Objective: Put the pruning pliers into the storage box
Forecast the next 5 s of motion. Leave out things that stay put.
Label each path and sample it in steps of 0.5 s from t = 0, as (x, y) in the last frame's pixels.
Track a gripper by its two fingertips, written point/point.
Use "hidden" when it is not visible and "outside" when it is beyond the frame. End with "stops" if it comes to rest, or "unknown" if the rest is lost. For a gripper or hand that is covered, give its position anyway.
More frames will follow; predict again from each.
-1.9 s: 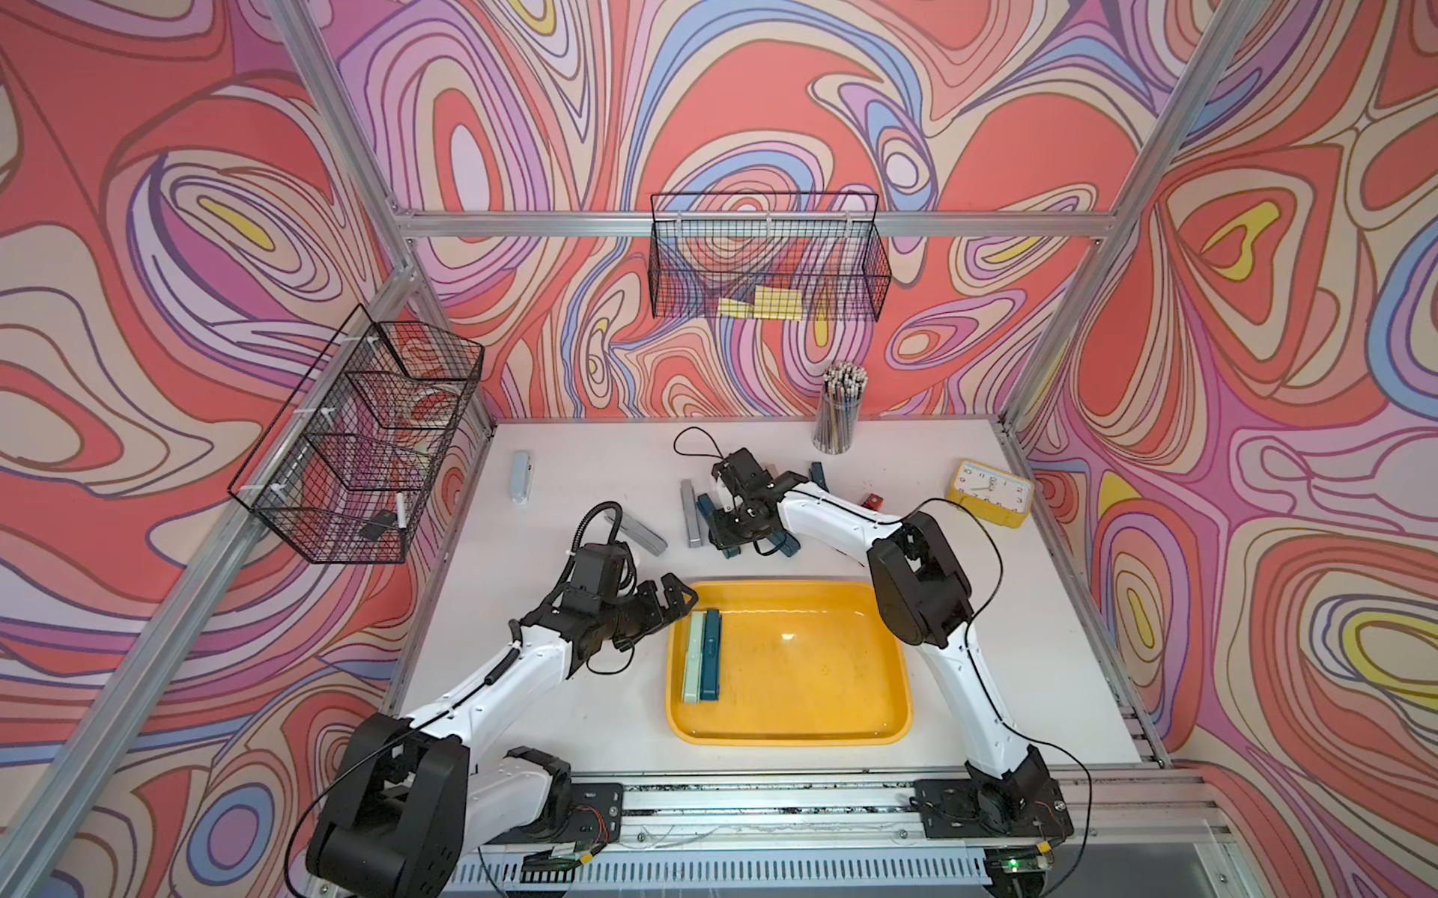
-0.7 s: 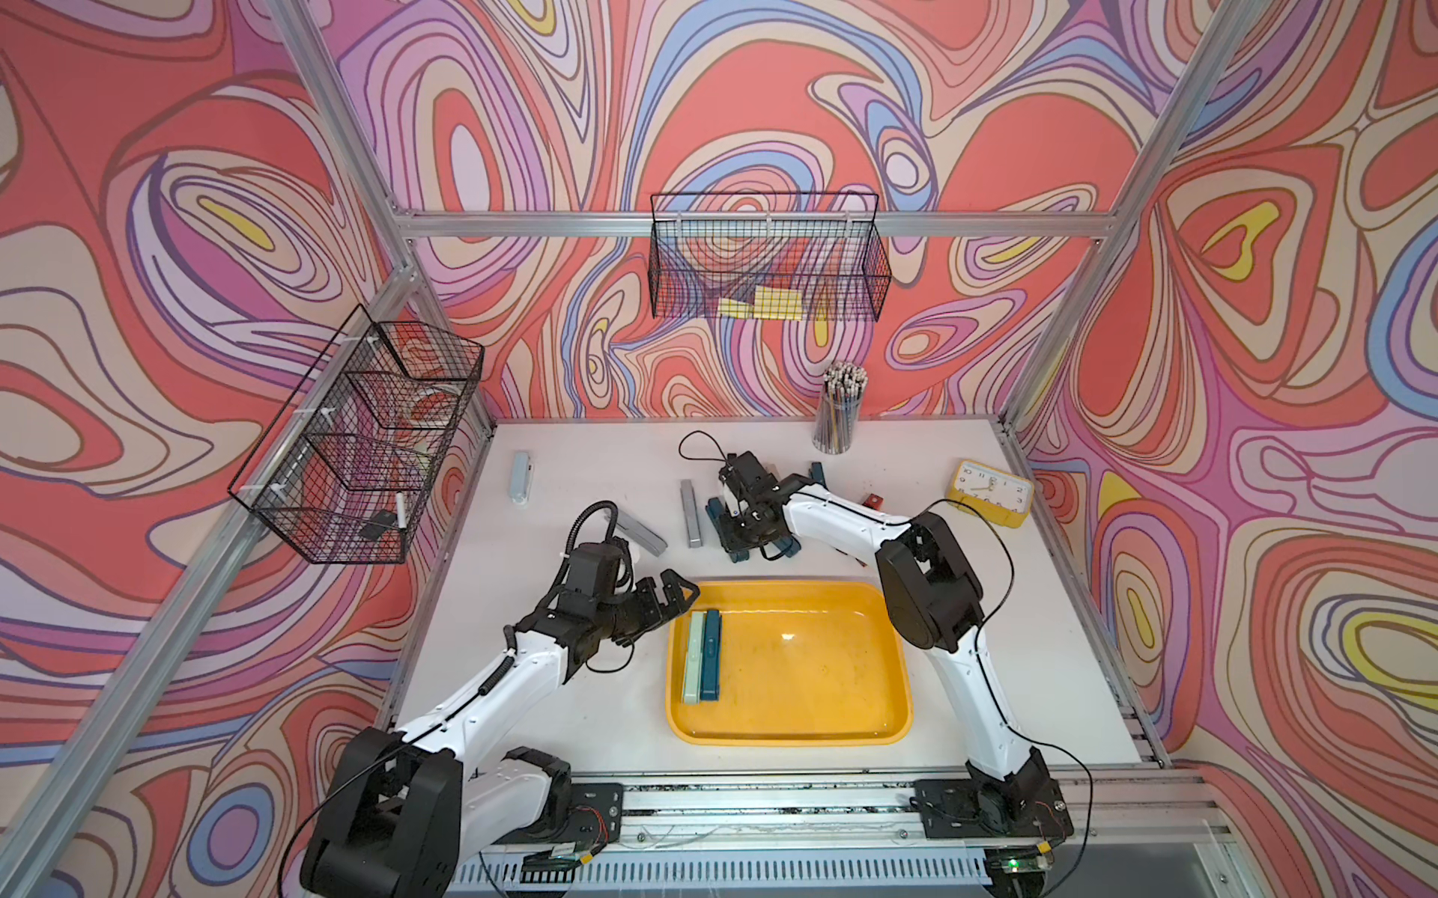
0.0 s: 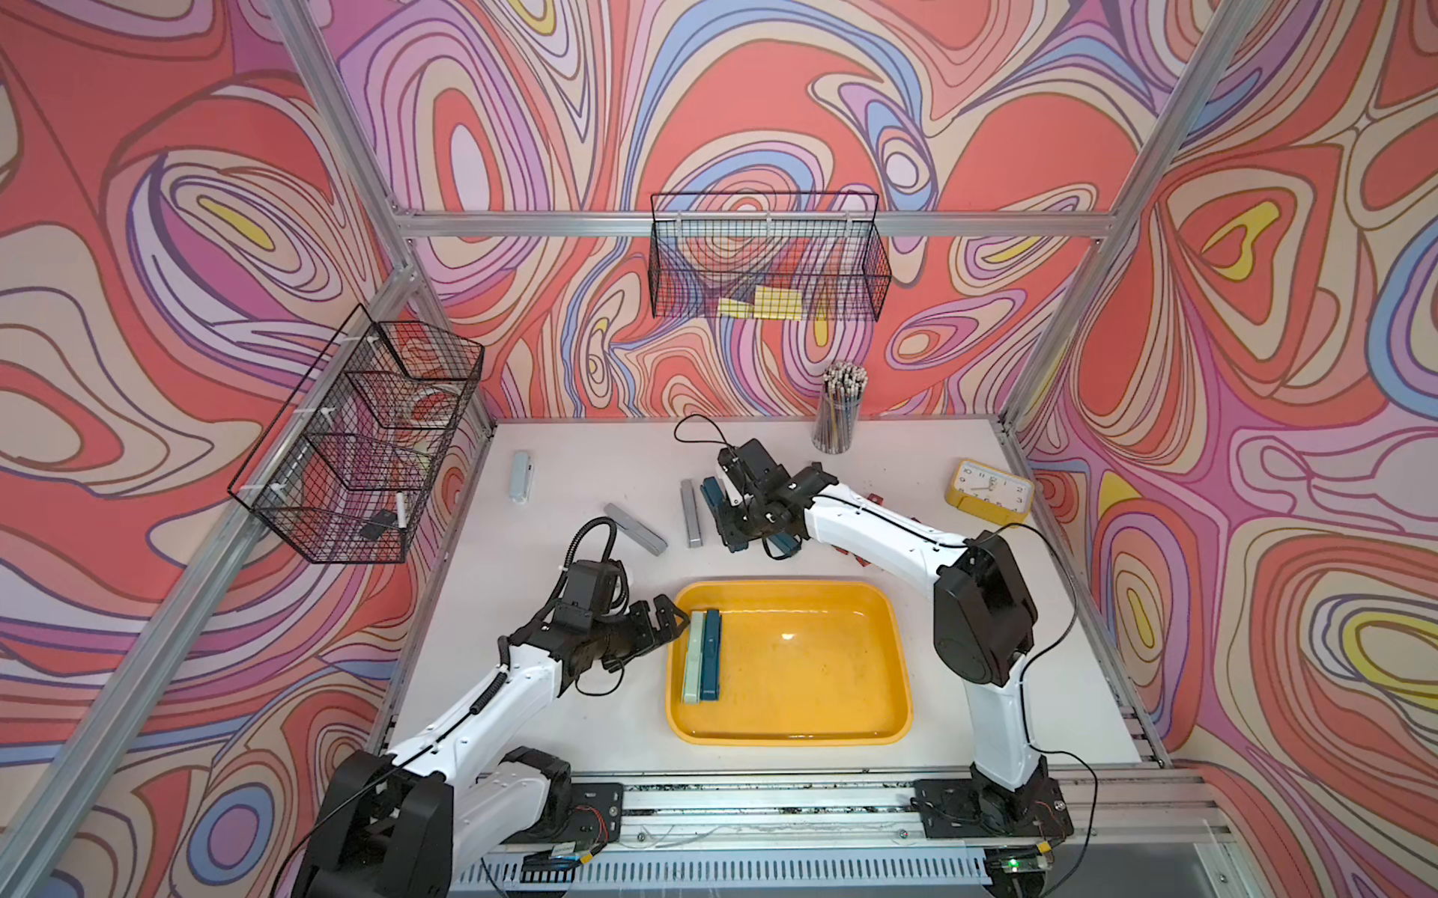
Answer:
dark teal pruning pliers: (723, 514) (739, 534) (750, 557) (762, 579) (753, 618) (746, 638) (745, 648) stops
robot's left gripper: (645, 643)/(687, 620) (622, 639)/(670, 618) (603, 651)/(656, 630) stops
robot's right gripper: (720, 528)/(733, 525) (735, 551)/(749, 547) (748, 569)/(762, 566) (754, 591)/(769, 589) (747, 625)/(762, 623) (745, 650)/(760, 648) (740, 659)/(755, 658) (736, 666)/(751, 665) stops

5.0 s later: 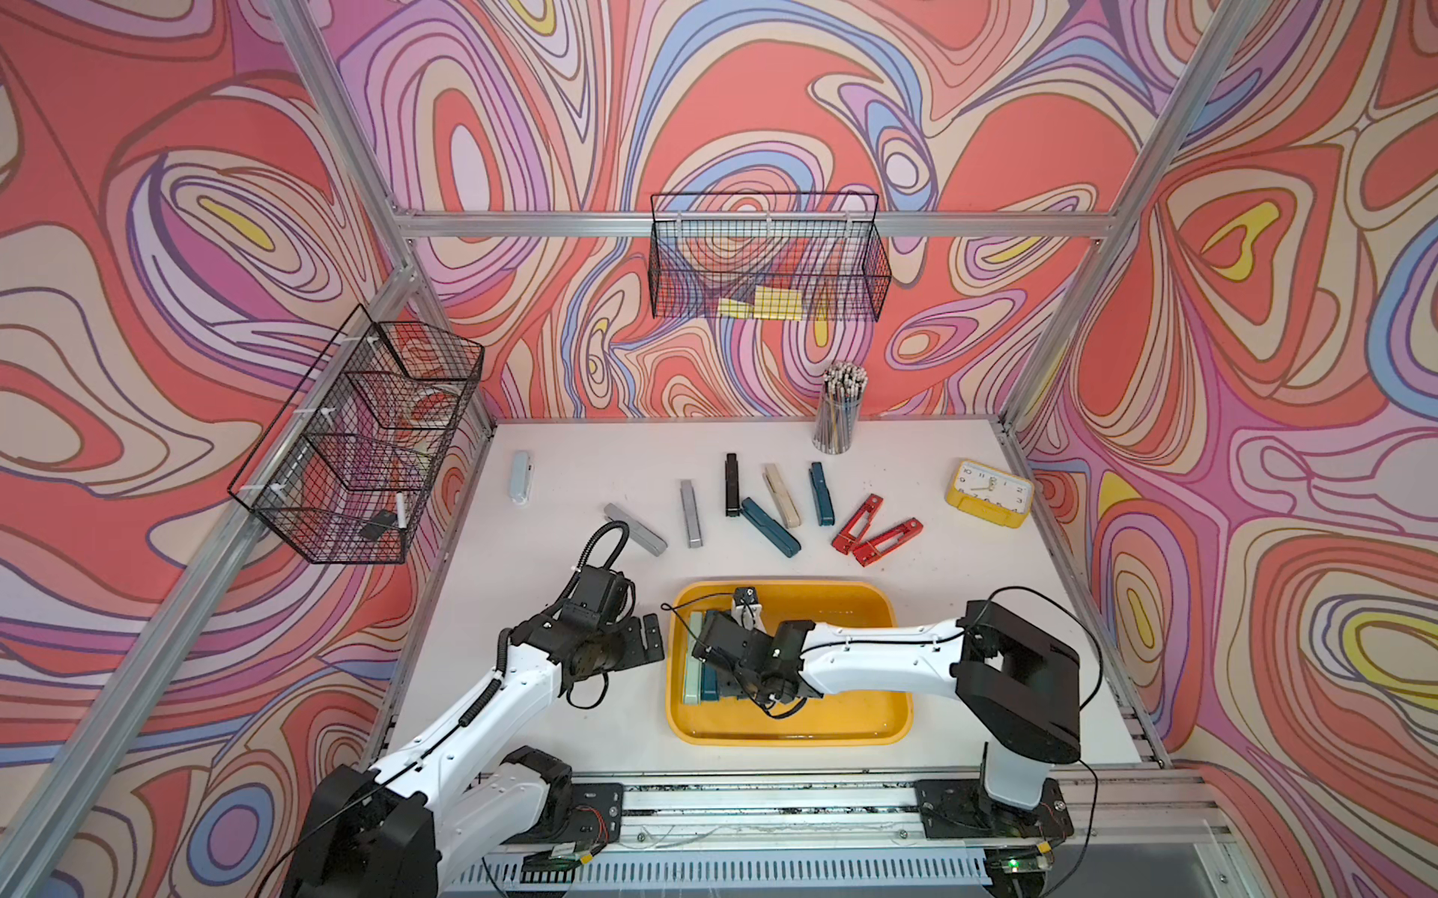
robot's left gripper: (604, 655)/(660, 640) (604, 655)/(660, 640) (604, 655)/(660, 640) (604, 655)/(660, 640) (604, 655)/(660, 640) (605, 655)/(661, 640) (605, 655)/(661, 641) (604, 655)/(660, 641) (600, 646)/(657, 631) (638, 598)/(689, 586) (639, 566)/(670, 538)
robot's right gripper: (725, 668)/(750, 665) (726, 662)/(752, 659) (750, 644)/(752, 644) (766, 647)/(766, 647) (752, 651)/(752, 651) (745, 650)/(745, 650) (742, 653)/(742, 653) (748, 652)/(748, 652) (762, 608)/(765, 607) (714, 532)/(736, 526) (683, 515)/(712, 509)

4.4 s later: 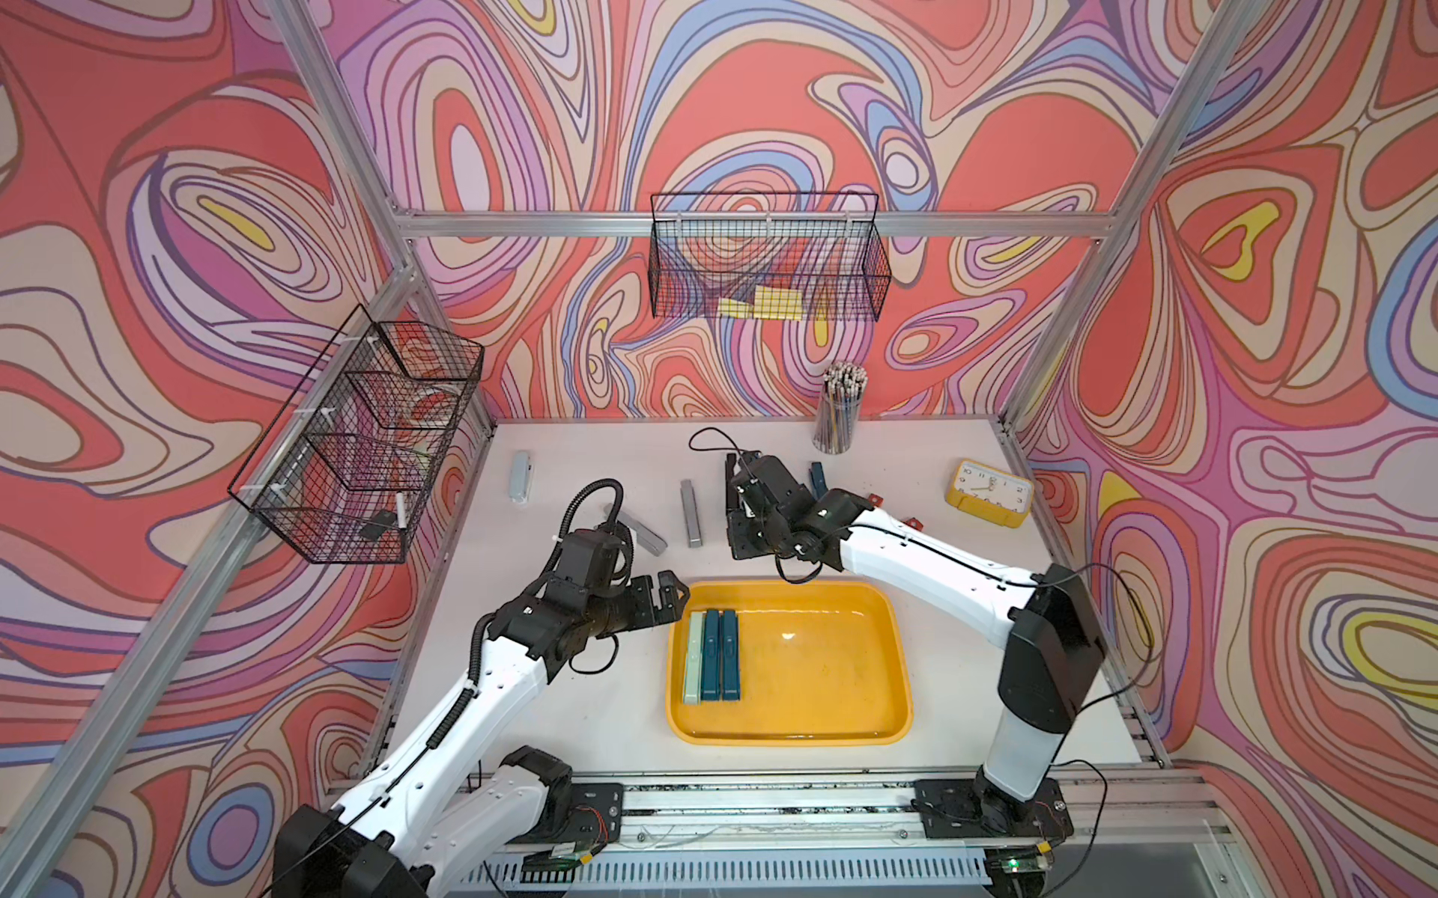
robot's left gripper: (635, 604)/(688, 592) (634, 561)/(668, 536) (638, 566)/(667, 538) (639, 579)/(668, 549) stops
robot's right gripper: (728, 535)/(747, 531) (686, 517)/(715, 511) (678, 523)/(708, 517) (745, 513)/(780, 508) (760, 531)/(795, 521) (766, 535)/(797, 526) (766, 538)/(795, 529) (768, 541)/(793, 533) (774, 541)/(788, 537) (775, 542)/(786, 538) (766, 530)/(778, 528)

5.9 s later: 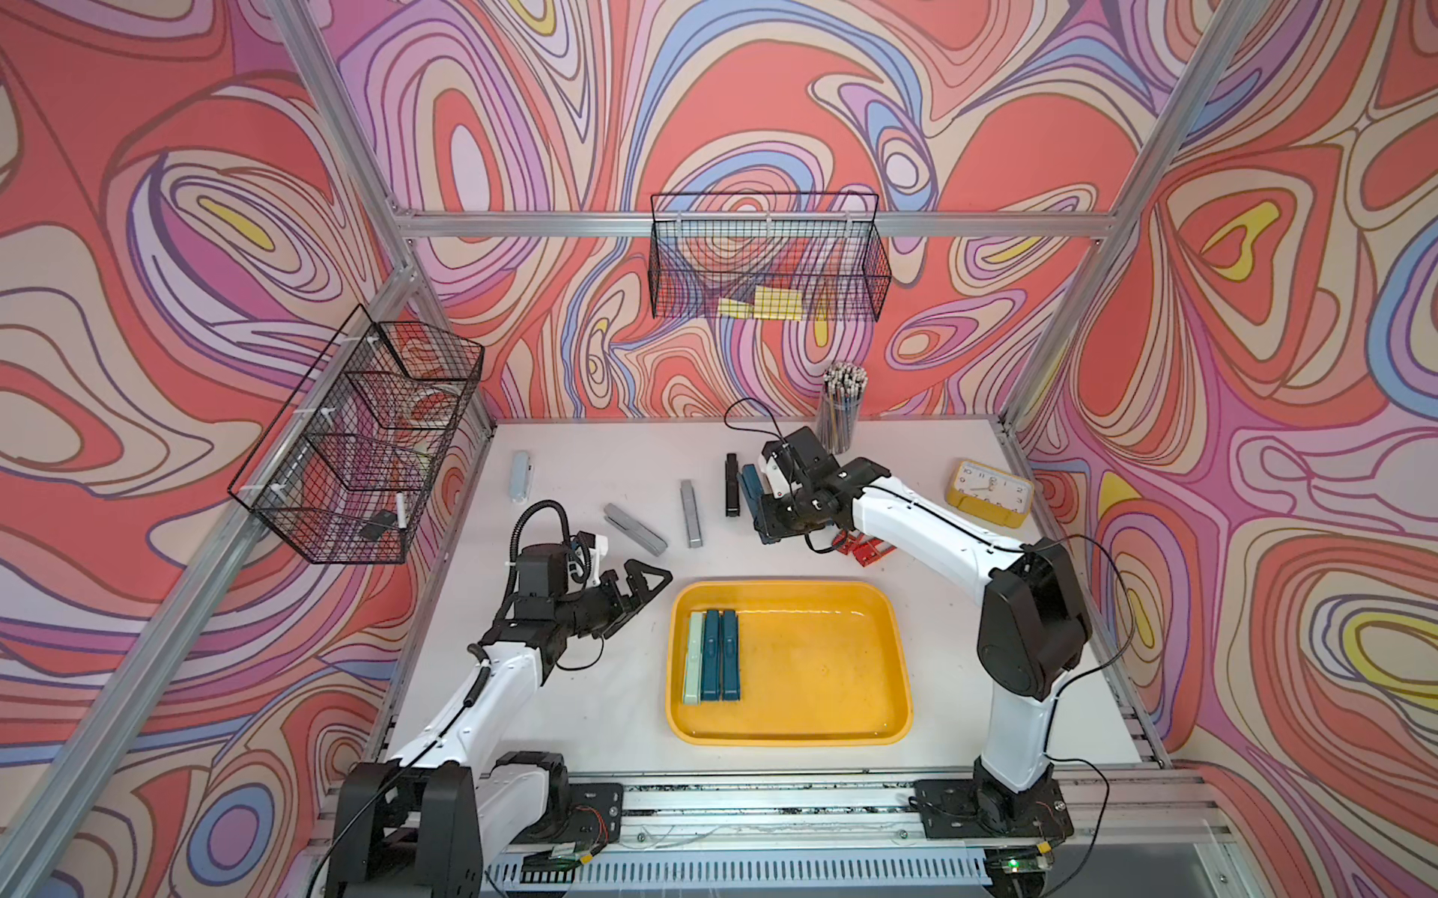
dark teal pruning pliers: (759, 503) (764, 528) (768, 557) (766, 604) (768, 640) (759, 644) stops
robot's left gripper: (641, 603)/(670, 577) (641, 610)/(670, 582) (642, 608)/(671, 583) (649, 616)/(681, 594) (654, 623)/(688, 602) stops
robot's right gripper: (756, 525)/(770, 522) (762, 547)/(776, 545) (763, 580)/(778, 578) (760, 625)/(776, 623) (760, 655)/(776, 654) (750, 661)/(766, 660) (751, 667)/(766, 666) (750, 675)/(766, 674) (743, 674)/(766, 672) (745, 671)/(772, 669) (767, 651)/(772, 650)

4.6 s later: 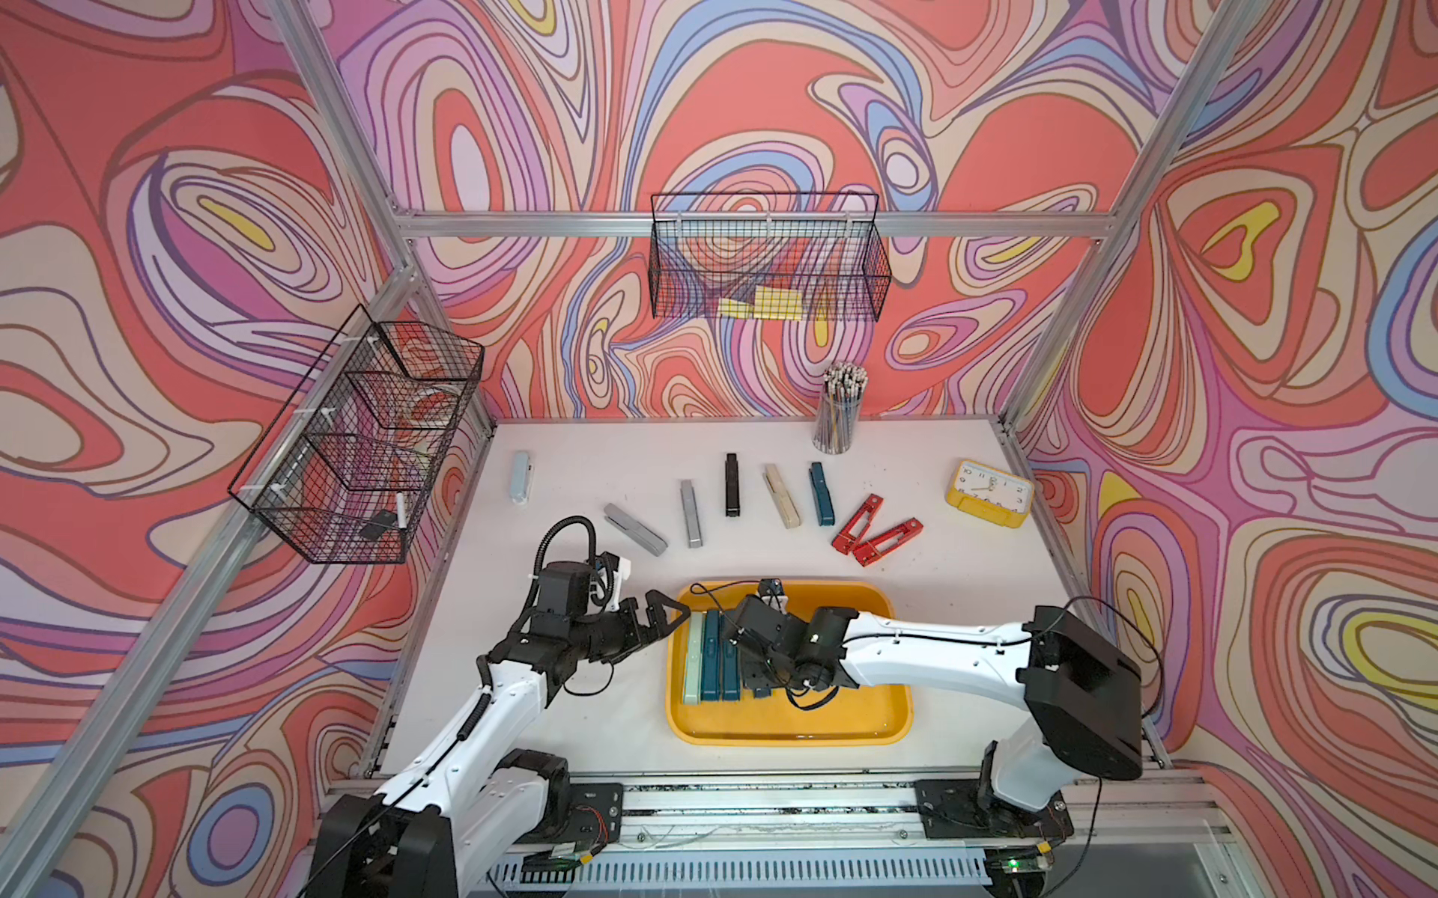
robot's left gripper: (653, 632)/(688, 612) (655, 635)/(691, 614) (662, 636)/(697, 617) (661, 636)/(697, 617) (661, 637)/(697, 618) (661, 637)/(697, 617) (661, 632)/(699, 613) (665, 599)/(703, 582) (672, 566)/(711, 548) (681, 549)/(718, 530) (687, 537)/(724, 518)
robot's right gripper: (744, 666)/(772, 664) (774, 650)/(774, 650) (777, 651)/(777, 651) (761, 652)/(762, 652) (759, 653)/(760, 653) (762, 654)/(762, 654) (774, 643)/(780, 643) (787, 598)/(814, 595) (792, 554)/(821, 552) (803, 524)/(830, 523) (819, 505)/(842, 504)

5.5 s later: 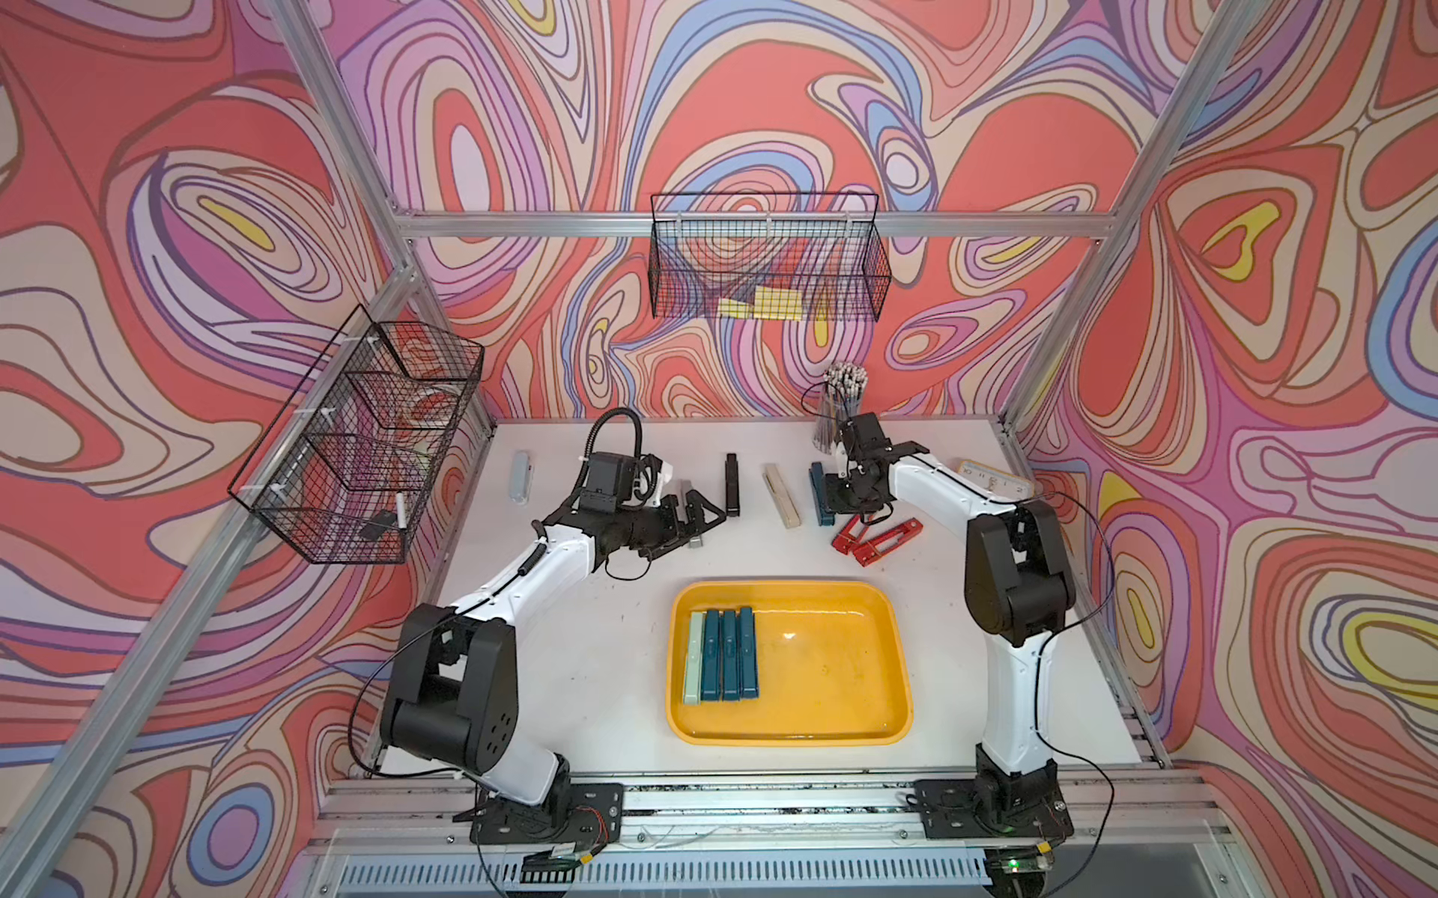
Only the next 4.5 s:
dark teal pruning pliers: (820, 494) (820, 494) (820, 494) (820, 494) (820, 494) (825, 489) (823, 487) (817, 496) (805, 528) (797, 570)
robot's left gripper: (689, 538)/(725, 517) (690, 540)/(726, 519) (690, 538)/(726, 517) (691, 538)/(727, 517) (695, 538)/(729, 517) (698, 514)/(732, 498) (695, 514)/(730, 498) (684, 537)/(722, 524) (674, 572)/(712, 560) (666, 598)/(705, 587)
robot's right gripper: (821, 504)/(843, 504) (816, 499)/(839, 498) (814, 501)/(835, 500) (818, 512)/(832, 511) (819, 512)/(831, 511) (825, 508)/(837, 508) (827, 507)/(840, 507) (816, 514)/(829, 513) (801, 552)/(816, 551) (792, 594)/(808, 592)

